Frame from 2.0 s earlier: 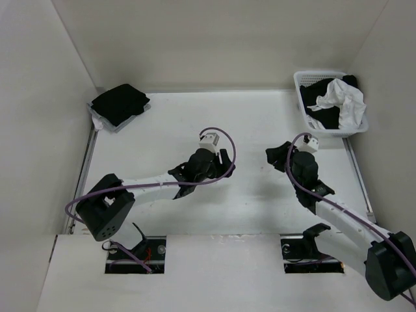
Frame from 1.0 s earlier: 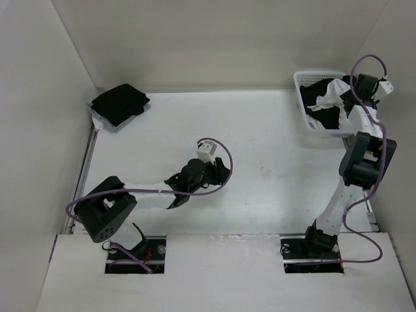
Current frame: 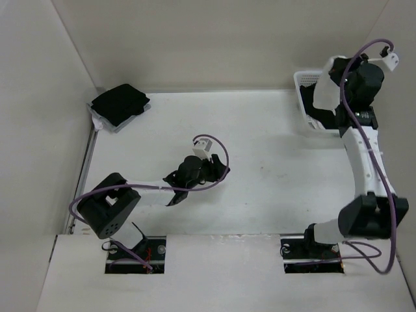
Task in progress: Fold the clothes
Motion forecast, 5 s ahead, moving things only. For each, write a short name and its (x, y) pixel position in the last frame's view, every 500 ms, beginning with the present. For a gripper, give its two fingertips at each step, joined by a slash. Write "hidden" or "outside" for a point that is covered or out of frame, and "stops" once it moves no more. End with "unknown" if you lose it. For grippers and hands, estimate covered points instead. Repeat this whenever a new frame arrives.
white tank top: (329, 88) (216, 174) (212, 171) (212, 171) (212, 171) (224, 172) (235, 172) stops
robot's left gripper: (221, 167)/(229, 168) (170, 154)/(179, 150) (174, 178)/(182, 175) (176, 184)/(184, 182) (177, 184)/(184, 182) (178, 182)/(184, 181) (187, 187)/(197, 186) (238, 186)/(245, 187) (250, 198)/(256, 197) (257, 199)/(265, 199) (252, 197)/(254, 197)
robot's right gripper: (338, 59)/(338, 59) (215, 166)/(224, 166) (223, 187)/(231, 187) (200, 200)/(208, 198) (205, 206)/(210, 204) (223, 193)/(223, 193) (251, 187)/(251, 187) (254, 188)/(254, 188) (261, 188)/(261, 188) stops

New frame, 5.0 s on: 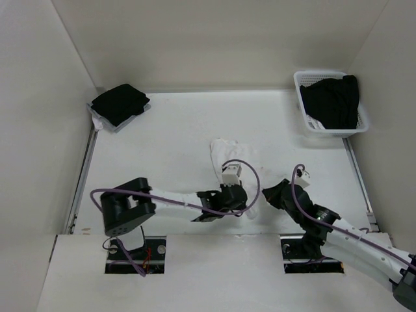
white tank top: (237, 173) (219, 160) (208, 162) (209, 138) (210, 101) (206, 165) (205, 180) (207, 172) (209, 165) stops
robot's left gripper: (245, 197)/(247, 197) (168, 150)/(170, 150) (135, 123)/(137, 122) (152, 93)/(154, 92) (155, 96)/(157, 95) (159, 176)/(160, 175) (158, 166)/(159, 165) (161, 139)/(167, 135) (160, 168)/(166, 163) (163, 183)/(167, 180) (164, 183)/(165, 181)
robot's right gripper: (263, 190)/(263, 190) (272, 158)/(272, 158) (276, 137)/(276, 137) (255, 88)/(255, 88) (262, 99)/(262, 99) (246, 198)/(246, 198) (249, 182)/(249, 182) (247, 146)/(248, 146) (252, 168)/(252, 168) (250, 183)/(255, 185) (245, 185)/(247, 186)

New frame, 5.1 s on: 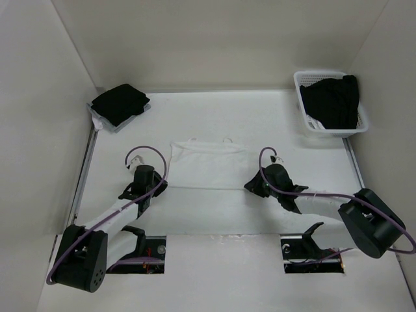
white tank top: (209, 165) (209, 170) (205, 192) (208, 187) (210, 173) (211, 178) (211, 181) (211, 181) (211, 181) (211, 181) (218, 181)
robot's left gripper: (164, 183)/(165, 181) (165, 177)/(166, 176) (148, 162)/(149, 161) (163, 160)/(164, 159) (166, 147)/(167, 145) (160, 176)/(162, 175) (160, 181)/(164, 177) (179, 174)/(183, 171) (172, 169)/(175, 166) (171, 164)/(174, 161) (177, 165)/(182, 163)
robot's right gripper: (245, 185)/(246, 186) (247, 184)/(247, 184) (265, 187)/(265, 187) (256, 168)/(256, 168) (251, 156)/(251, 156) (252, 183)/(252, 183) (252, 186)/(256, 187) (249, 179)/(254, 181) (255, 171)/(263, 174) (251, 180)/(255, 181) (262, 174)/(262, 174)

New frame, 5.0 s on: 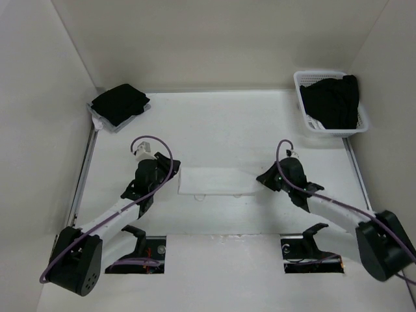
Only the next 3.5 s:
white tank top: (218, 181) (230, 179) (221, 179) stops
robot's left gripper: (174, 164)/(179, 161) (181, 167)/(186, 165) (176, 164)/(181, 161) (188, 169)/(193, 167) (202, 178)/(205, 177) (196, 177)/(200, 176) (185, 168)/(195, 165) (168, 170)/(180, 165)
robot's right gripper: (258, 178)/(258, 178) (251, 165)/(251, 165) (201, 171)/(206, 171) (215, 170)/(215, 170) (233, 171)/(233, 171) (237, 168)/(237, 168) (234, 147)/(243, 150) (263, 149)/(275, 156)

